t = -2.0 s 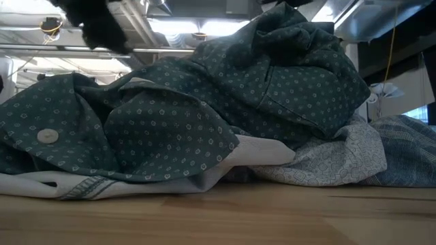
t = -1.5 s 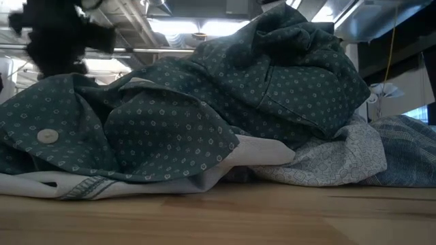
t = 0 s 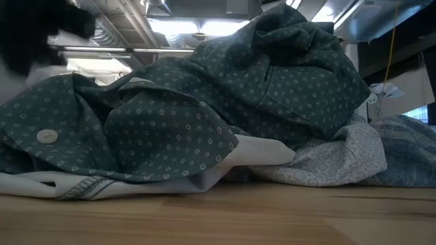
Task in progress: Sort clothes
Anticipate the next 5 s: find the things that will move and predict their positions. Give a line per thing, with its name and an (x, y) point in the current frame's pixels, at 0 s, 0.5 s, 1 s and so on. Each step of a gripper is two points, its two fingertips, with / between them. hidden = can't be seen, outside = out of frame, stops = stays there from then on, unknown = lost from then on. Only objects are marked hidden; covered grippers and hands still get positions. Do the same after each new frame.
white cloth: (24, 92) (95, 36) hidden (199, 5) (200, 7) hidden hidden (261, 24) (260, 31) hidden hidden
robot's left gripper: (25, 83)/(24, 82) outside outside outside outside outside outside (161, 10)/(162, 4) (154, 26)/(155, 20) (111, 72)/(114, 69) (60, 126)/(61, 133)
robot's right gripper: outside outside outside outside outside outside outside (251, 11)/(252, 9) (256, 37)/(257, 28) (277, 12)/(277, 5) (285, 8)/(281, 3)

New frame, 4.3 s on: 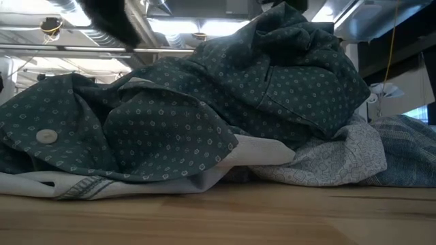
white sock with label: hidden hidden hidden hidden (27, 92) (65, 60) (123, 29) (147, 16) (167, 14) (189, 14) (220, 14)
robot's left gripper: (136, 48)/(139, 44) (80, 109)/(82, 112) (40, 144)/(39, 151) (43, 160)/(42, 165) (28, 134)/(27, 134) (85, 38)/(85, 38) outside outside outside outside outside
robot's right gripper: (268, 14)/(269, 6) (285, 14)/(282, 9) (286, 5)/outside (286, 6)/outside outside outside outside outside outside outside outside

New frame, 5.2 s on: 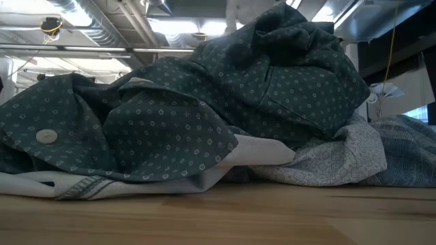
white sock with label: (244, 14) (252, 29) hidden hidden hidden hidden hidden hidden hidden hidden hidden
long white sock: hidden hidden hidden hidden hidden hidden hidden hidden (170, 29) (187, 27) (202, 24)
robot's left gripper: outside (122, 58)/(122, 53) (71, 102)/(72, 99) (33, 110)/(30, 107) (39, 140)/(34, 137) (81, 130)/(79, 131) (96, 95)/(95, 95) (148, 10)/(148, 10) outside outside outside
robot's right gripper: outside (252, 29)/(252, 24) (268, 35)/(267, 26) (275, 42)/(271, 33) (274, 42)/(270, 34) (274, 42)/(270, 34) (259, 19)/(255, 12) outside outside outside outside

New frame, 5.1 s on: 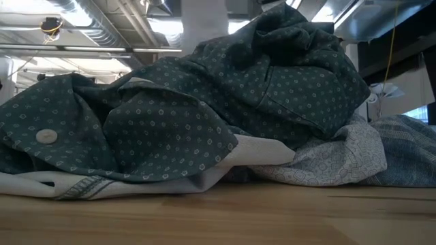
robot's left gripper: outside outside outside (159, 3)/outside (120, 80)/(120, 78) (94, 123)/(92, 122) (85, 142)/(79, 140) (70, 156)/(68, 157) (95, 115)/(92, 111) (107, 124)/(107, 122) (108, 130)/(109, 129)
robot's right gripper: outside outside (241, 28)/(242, 24) (257, 11)/(254, 5) outside (262, 5)/outside stops

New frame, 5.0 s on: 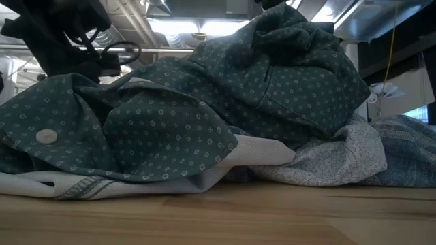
red garment with label: hidden hidden hidden hidden (149, 20) (179, 6) (194, 3) hidden hidden hidden hidden
robot's left gripper: (108, 130)/(109, 129) (114, 140)/(115, 142) (118, 152)/(118, 154) (117, 117)/(117, 117) (145, 2)/(145, 2) outside outside outside outside (164, 5)/(167, 1) (164, 4)/outside
robot's right gripper: (262, 5)/outside (262, 5)/outside (262, 5)/outside (262, 4)/outside outside outside outside outside outside (249, 31)/(249, 29) (252, 40)/(252, 35)

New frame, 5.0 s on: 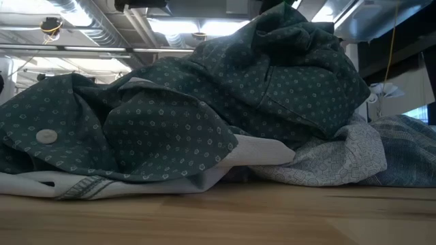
red garment: hidden hidden hidden hidden hidden hidden hidden hidden (104, 71) (166, 21) (196, 12)
robot's left gripper: (164, 4)/outside (166, 7)/(168, 1) (164, 15)/(165, 8) (159, 26)/(160, 20) (109, 93)/(105, 87) (78, 109)/(64, 101) (64, 150)/(47, 149) (55, 154)/(54, 154) (105, 59)/(105, 59) outside outside
robot's right gripper: (252, 40)/(252, 35) (259, 41)/(259, 38) (269, 41)/(267, 39) (264, 32)/(263, 31) (275, 36)/(272, 34) (273, 32)/(269, 29) (274, 32)/(269, 29) (274, 32)/(269, 29) (268, 27)/(263, 24) outside outside

